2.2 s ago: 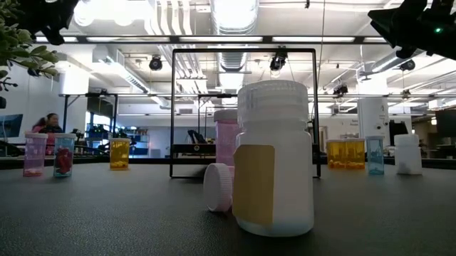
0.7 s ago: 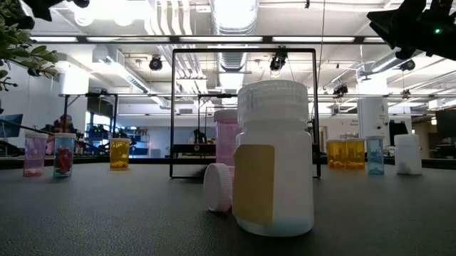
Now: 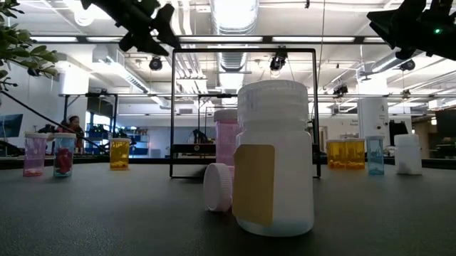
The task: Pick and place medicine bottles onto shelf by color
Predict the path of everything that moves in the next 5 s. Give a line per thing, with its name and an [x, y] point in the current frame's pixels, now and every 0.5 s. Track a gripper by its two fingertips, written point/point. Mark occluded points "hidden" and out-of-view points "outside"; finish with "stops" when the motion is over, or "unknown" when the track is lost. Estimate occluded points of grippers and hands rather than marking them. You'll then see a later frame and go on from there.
amber pill bottle: [119, 154] [119, 154] [119, 154] [119, 154] [119, 154] [119, 154] [137, 146] [185, 118] [207, 124] [217, 130] [215, 132]
left gripper: [169, 55]/[180, 48] [173, 80]/[185, 73] [147, 101]/[161, 98] [122, 117]/[140, 118] [110, 139]/[131, 139] [110, 144]/[130, 146] [128, 136]/[145, 138] [176, 110]/[191, 110] [202, 115]/[213, 116] [212, 120]/[222, 119] [209, 122]/[220, 121]

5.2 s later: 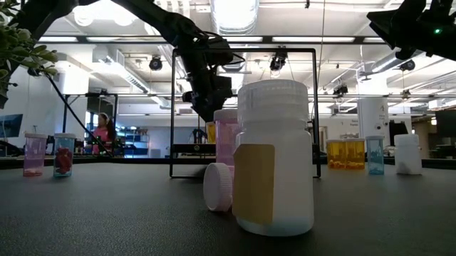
left gripper: [208, 123]/[219, 122] [208, 123]/[219, 122] [212, 117]/[223, 117] [216, 112]/[227, 111] [217, 80]/[227, 76] [232, 37]/[242, 27] [242, 11]/[251, 1] stops
right gripper: [366, 15]/[370, 24] [366, 15]/[370, 24] [366, 15]/[370, 24] [366, 15]/[370, 24] [366, 15]/[370, 24] [369, 11]/[370, 23] [376, 5]/[372, 19] [383, 0]/[375, 14] outside outside [350, 58]/[360, 69]

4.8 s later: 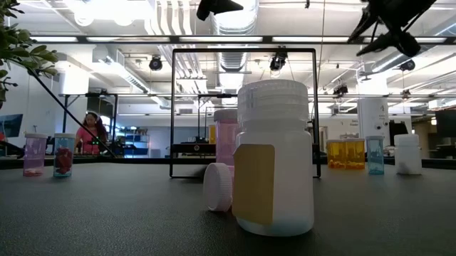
left gripper: [244, 9]/[251, 0] [244, 9]/[251, 0] [243, 11]/[252, 0] [243, 13]/[252, 1] [243, 14]/[252, 1] [242, 15]/[252, 2] [242, 17]/[251, 5] [241, 20]/[251, 7] [240, 22]/[250, 9] [240, 24]/[250, 11] [239, 26]/[248, 13]
right gripper: [348, 42]/[356, 55] [353, 81]/[366, 88] [358, 106]/[370, 109] [358, 118]/[372, 121] [353, 124]/[370, 128] [347, 124]/[365, 129] [340, 121]/[359, 129] [333, 119]/[354, 128] [336, 123]/[356, 130] [339, 136]/[359, 139] [345, 141]/[362, 141]

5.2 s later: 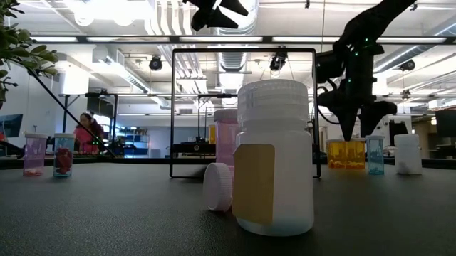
amber pill bottle: [356, 154] [332, 130] [308, 107] hidden hidden hidden hidden hidden hidden hidden hidden
left gripper: [239, 27]/[248, 14] [235, 22]/[243, 10] [231, 18]/[239, 6] [225, 15]/[232, 4] [222, 12]/[228, 1] [220, 10]/[226, 0] [220, 9]/[226, 0] [220, 9]/[226, 0] [219, 11]/[226, 0] [218, 14]/[225, 3] [218, 16]/[224, 5]
right gripper: [347, 142]/[363, 141] [326, 116]/[341, 119] [304, 90]/[319, 98] [269, 105]/[284, 111] [247, 115]/[261, 118] [241, 124]/[254, 126] [240, 125]/[254, 127] [239, 124]/[257, 126] [264, 82]/[278, 84] [309, 94]/[323, 96] [354, 105]/[369, 107]

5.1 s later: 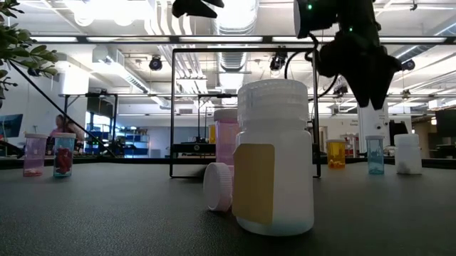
slim blue pill bottle: [375, 155] [373, 152] [370, 149] [360, 139] [336, 115] hidden hidden hidden hidden hidden hidden
right gripper: [363, 107]/[378, 110] [363, 118]/[376, 119] [363, 129]/[374, 128] [356, 129]/[365, 128] [315, 107]/[323, 107] [276, 111]/[284, 111] [250, 116]/[258, 115] [244, 123]/[251, 122] [240, 125]/[252, 124] stops

